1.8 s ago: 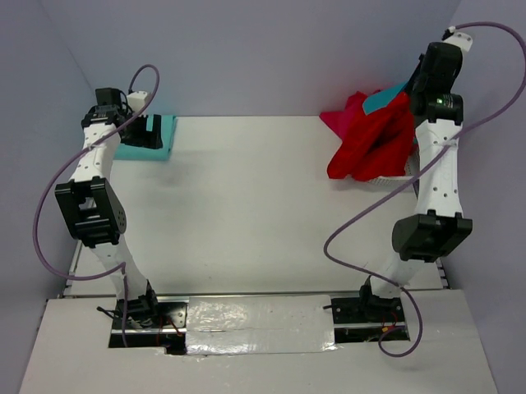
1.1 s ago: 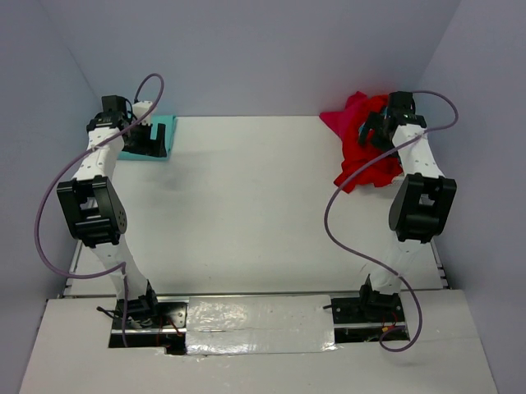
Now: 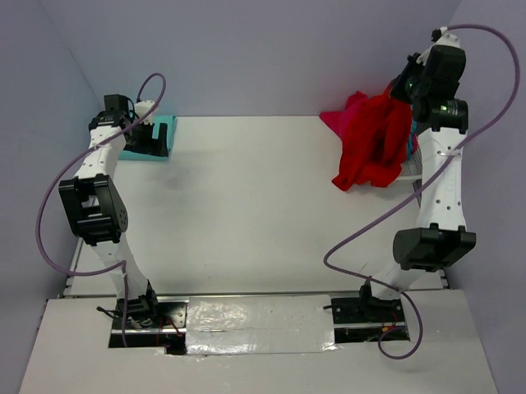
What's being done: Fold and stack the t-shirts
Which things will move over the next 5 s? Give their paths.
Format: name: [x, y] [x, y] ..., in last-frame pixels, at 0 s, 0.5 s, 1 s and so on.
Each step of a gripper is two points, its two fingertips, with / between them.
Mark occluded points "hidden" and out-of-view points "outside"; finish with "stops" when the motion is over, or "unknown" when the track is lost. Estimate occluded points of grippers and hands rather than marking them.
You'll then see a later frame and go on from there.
red t-shirt: [376, 140] [351, 137] [300, 202] [269, 250] [268, 250] [268, 250] [261, 224] [243, 168] [230, 167] [233, 175] [249, 199]
robot's left gripper: [145, 150]/[167, 154] [144, 145]/[167, 149] [139, 138]/[163, 142] [152, 144]/[174, 152] [252, 220]/[255, 240] [273, 247]/[276, 257] [260, 217]/[260, 217] [187, 198]/[187, 198] [188, 208]/[188, 208] [183, 206]/[183, 206] [147, 152]/[147, 152]
robot's right gripper: [393, 82]/[393, 82] [370, 18]/[370, 18] [300, 46]/[300, 46] [248, 149]/[270, 145] [298, 233]/[312, 236] [297, 252]/[310, 257] [297, 232]/[297, 232] [287, 134]/[306, 141] [287, 182]/[308, 187] [275, 185]/[275, 185] [305, 168]/[305, 168]

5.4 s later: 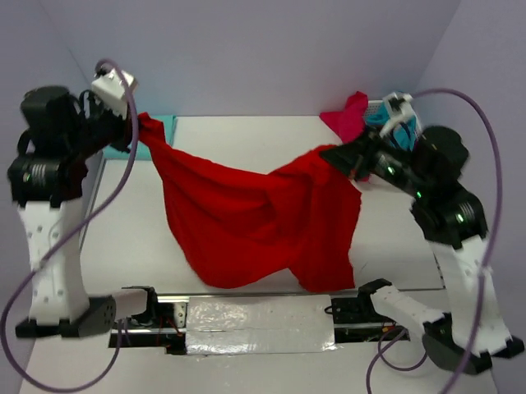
red t-shirt: [261, 217] [249, 125] [257, 128] [249, 178] [248, 179] stops
robot's left gripper: [143, 119]/[143, 119] [158, 66]/[158, 66] [179, 143]/[179, 143] [153, 199]/[172, 209] [153, 216]/[173, 221] [170, 218]/[170, 218] [165, 216]/[165, 216] [164, 213]/[165, 213] [159, 217]/[170, 220] [159, 226]/[169, 228] [166, 226]/[166, 226]
robot's right gripper: [321, 149]/[321, 149] [314, 78]/[314, 78] [317, 128]/[317, 128] [315, 165]/[335, 177] [311, 201]/[330, 206] [314, 217]/[314, 217] [293, 188]/[293, 188] [301, 152]/[322, 161] [294, 209]/[303, 208] [292, 221]/[303, 219] [303, 219]/[303, 219]

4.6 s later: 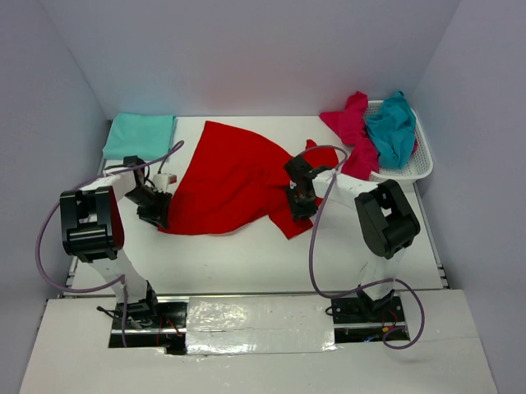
red t-shirt: [245, 182] [245, 181] [253, 174] [243, 118] [247, 160] [245, 192] [243, 198] [243, 142] [252, 76] [267, 128] [254, 164]
robot's left gripper: [161, 226]/[168, 228] [162, 222]/[162, 222] [148, 165]/[148, 165] [117, 47]/[117, 47] [135, 143]/[135, 143] [145, 250]/[145, 250] [142, 244]/[142, 244] [149, 95]/[149, 95] [108, 5]/[108, 5] [144, 138]/[144, 138] [149, 234]/[149, 234]
robot's right gripper: [294, 221]/[302, 219] [305, 217]/[305, 217] [297, 184]/[297, 184] [348, 57]/[348, 57] [341, 159]/[341, 159] [330, 248]/[330, 248] [328, 232]/[328, 232] [330, 96]/[330, 96] outside [348, 174]/[348, 174] [337, 234]/[337, 234]

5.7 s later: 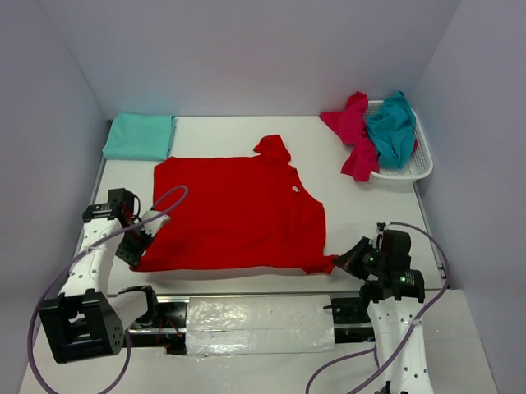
red t-shirt: [235, 213] [234, 221] [234, 221] [234, 221] [234, 221] [240, 214] [251, 201] [251, 199] [251, 199] [251, 200] [251, 204]
robot's left gripper: [135, 266]/[135, 266] [111, 236]/[131, 252] [154, 168]/[157, 169] [160, 178]/[163, 179] [160, 178]/[164, 179] [159, 173]/[162, 174] [166, 160]/[171, 162] [168, 139]/[181, 146] [158, 245]/[163, 263] [159, 238]/[164, 255] [163, 248]/[163, 248]
robot's right gripper: [334, 261]/[334, 261] [332, 232]/[350, 248] [286, 127]/[301, 127] [278, 166]/[291, 163] [280, 175]/[291, 173] [303, 164]/[303, 164] [327, 140]/[344, 147] [320, 150]/[342, 156] [313, 242]/[336, 247] [316, 261]/[341, 264] [327, 264]/[327, 264]

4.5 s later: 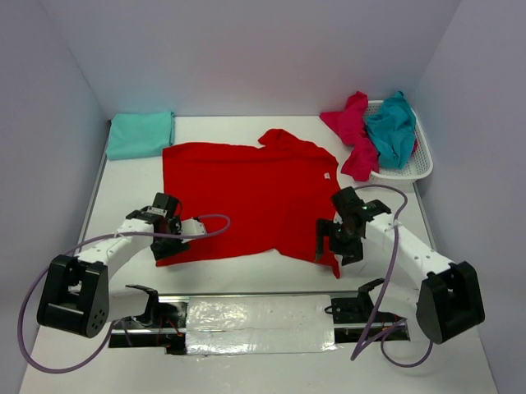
robot's left gripper: [159, 238]/[164, 255] [164, 248]/[164, 248] [150, 242]/[150, 242] [152, 222]/[152, 222] [159, 212]/[159, 212] [138, 182]/[146, 188] [161, 213]/[163, 227] [161, 216]/[161, 216] [164, 203]/[164, 203] [133, 176]/[149, 182] [148, 229]/[165, 231]
robot's right gripper: [316, 259]/[341, 263] [328, 264]/[328, 264] [322, 271]/[322, 271] [319, 234]/[319, 234] [319, 201]/[319, 201] [319, 199]/[319, 199] [318, 198]/[318, 198] [318, 199]/[318, 199] [319, 190]/[319, 190] [318, 174]/[340, 183] [323, 224]/[335, 230]

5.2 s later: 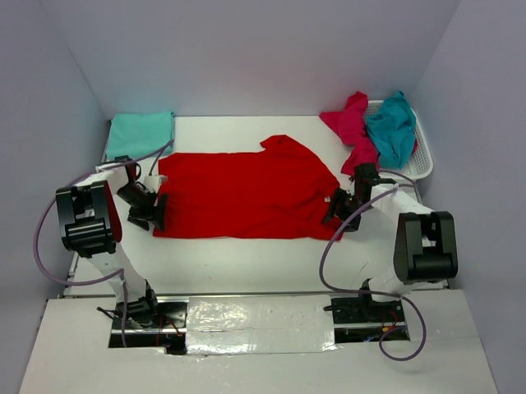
red t-shirt: [250, 193] [250, 193] [250, 193] [249, 195] [248, 197] [243, 206] [239, 215] stops
robot's left gripper: [149, 229]/[165, 230] [160, 233]/[160, 233] [158, 235]/[158, 235] [157, 235]/[157, 235] [154, 235]/[154, 235] [131, 245]/[138, 249] [153, 142]/[160, 149] [281, 243]/[279, 248] [294, 243]/[291, 248] [294, 240]/[293, 241] [292, 239]/[292, 239]
robot's right gripper: [322, 223]/[336, 230] [331, 227]/[331, 227] [327, 213]/[342, 221] [333, 222]/[355, 234] [334, 236]/[334, 236] [327, 255]/[338, 263] [330, 198]/[348, 207] [323, 200]/[332, 204] [318, 207]/[329, 211] [312, 211]/[320, 214] [316, 212]/[316, 212]

